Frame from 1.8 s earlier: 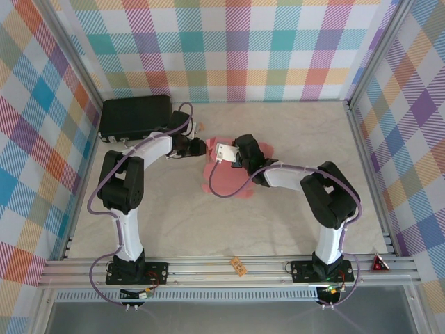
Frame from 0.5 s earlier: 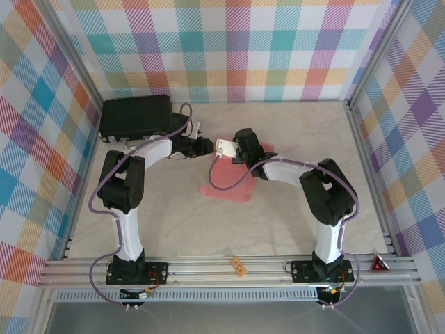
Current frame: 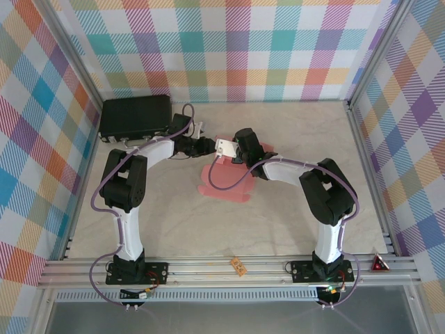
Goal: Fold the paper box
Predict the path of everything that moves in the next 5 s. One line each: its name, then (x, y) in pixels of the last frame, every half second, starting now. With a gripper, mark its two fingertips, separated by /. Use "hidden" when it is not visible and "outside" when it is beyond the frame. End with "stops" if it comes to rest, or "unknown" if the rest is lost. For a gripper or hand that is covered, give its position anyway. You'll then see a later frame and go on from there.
pink paper box: (234, 167) (232, 167) (230, 167) (230, 166) (231, 166) (230, 166) (229, 166) (227, 166) stops
robot's left gripper: (212, 151)/(217, 150) (213, 150)/(219, 149) (216, 152)/(220, 152) (216, 151)/(221, 151) (214, 154)/(220, 155) (213, 154)/(220, 155) (211, 153)/(219, 153) (207, 159)/(216, 160) (203, 158)/(213, 159) (203, 157)/(212, 158) (205, 155)/(212, 156)
robot's right gripper: (233, 144)/(233, 143) (234, 144)/(234, 144) (234, 144)/(234, 143) (234, 144)/(234, 143) (232, 143)/(232, 143) (231, 144)/(231, 143) (230, 144)/(230, 144) (227, 147)/(227, 146) (224, 148)/(225, 148) stops

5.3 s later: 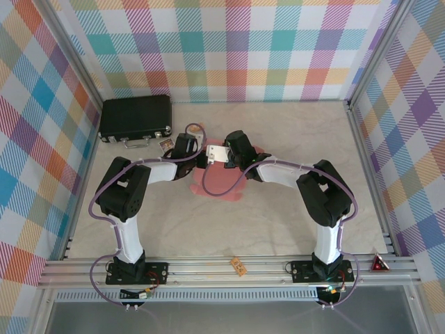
pink paper box: (225, 168) (224, 168) (224, 168) (225, 167) (221, 175) (218, 178) (216, 179) (215, 179) (215, 180) stops
robot's left gripper: (205, 155)/(210, 156) (204, 155)/(207, 155) (205, 155)/(209, 155) (207, 155)/(207, 156) (203, 161)/(204, 161) (197, 163)/(197, 163) (196, 166)/(196, 166) stops
robot's right gripper: (223, 149)/(223, 149) (223, 149)/(223, 149) (222, 150)/(222, 149) (222, 150)/(222, 148) (221, 153)/(228, 137) (255, 139)/(269, 131) (261, 158)/(272, 154) (247, 163)/(256, 158) (237, 168)/(244, 163) (232, 171)/(236, 167) (229, 173)/(232, 169)

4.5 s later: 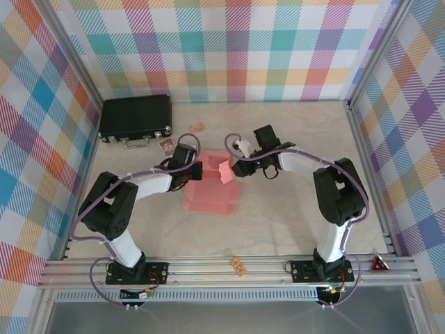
pink paper box: (213, 180) (211, 180) (212, 179) (216, 176) (219, 175) (221, 173) (222, 173) (221, 173) (221, 175) (222, 177) (225, 172)
robot's right gripper: (232, 171)/(236, 167) (229, 173)/(232, 169) (228, 172)/(233, 166) (227, 163)/(233, 158) (230, 160)/(234, 157) (231, 153)/(233, 152) (231, 153)/(232, 152) (232, 152)/(234, 152) (229, 159)/(237, 155) (227, 160)/(241, 153) (232, 165)/(249, 158)

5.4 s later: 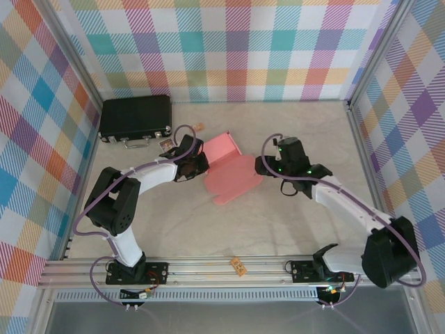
pink paper box: (229, 167) (227, 162) (225, 159) (226, 167) (228, 170) (229, 172) (230, 171) (229, 169) stops
robot's left gripper: (204, 167)/(204, 167) (204, 172)/(204, 172) (205, 177)/(205, 176) (209, 186)/(209, 185) (213, 192)/(214, 191) (215, 196)/(217, 188) (210, 197)/(220, 177) (190, 168)/(212, 158) (193, 170)/(210, 169) (201, 184)/(215, 180) (206, 186)/(221, 180)
robot's right gripper: (258, 163)/(276, 163) (258, 165)/(272, 170) (249, 164)/(259, 171) (249, 170)/(253, 172) (249, 170)/(251, 170) (252, 171)/(252, 171) (255, 167)/(255, 167) (254, 158)/(254, 159) (250, 152)/(250, 152) (248, 148)/(249, 148) (236, 145)/(236, 145)

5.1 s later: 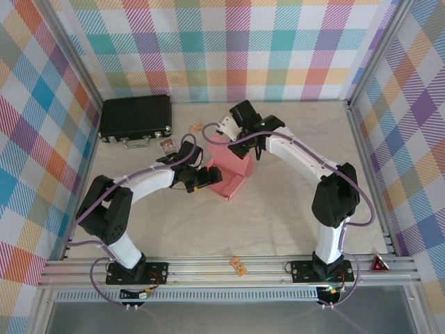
robot's left gripper: (203, 186)/(219, 180) (185, 169)/(202, 165) (196, 174)/(208, 171) (203, 179)/(212, 176) (203, 181)/(212, 178) (209, 183)/(217, 180) (207, 183)/(217, 179) (209, 179)/(218, 176) (210, 182)/(217, 179) stops
robot's right gripper: (235, 145)/(235, 145) (231, 146)/(232, 145) (228, 144)/(228, 144) (225, 144)/(228, 138) (231, 137)/(242, 122) (259, 167)/(276, 163) (250, 178)/(263, 180) (247, 174)/(255, 175) (247, 174)/(253, 175) (245, 175)/(252, 175) (247, 180)/(253, 180)

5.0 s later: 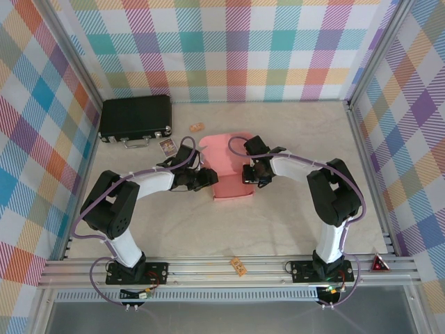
robot's right gripper: (247, 180)/(253, 180) (248, 179)/(253, 179) (248, 178)/(255, 178) (247, 172)/(255, 173) (249, 174)/(255, 175) (252, 177)/(255, 177) (254, 177)/(255, 177) stops

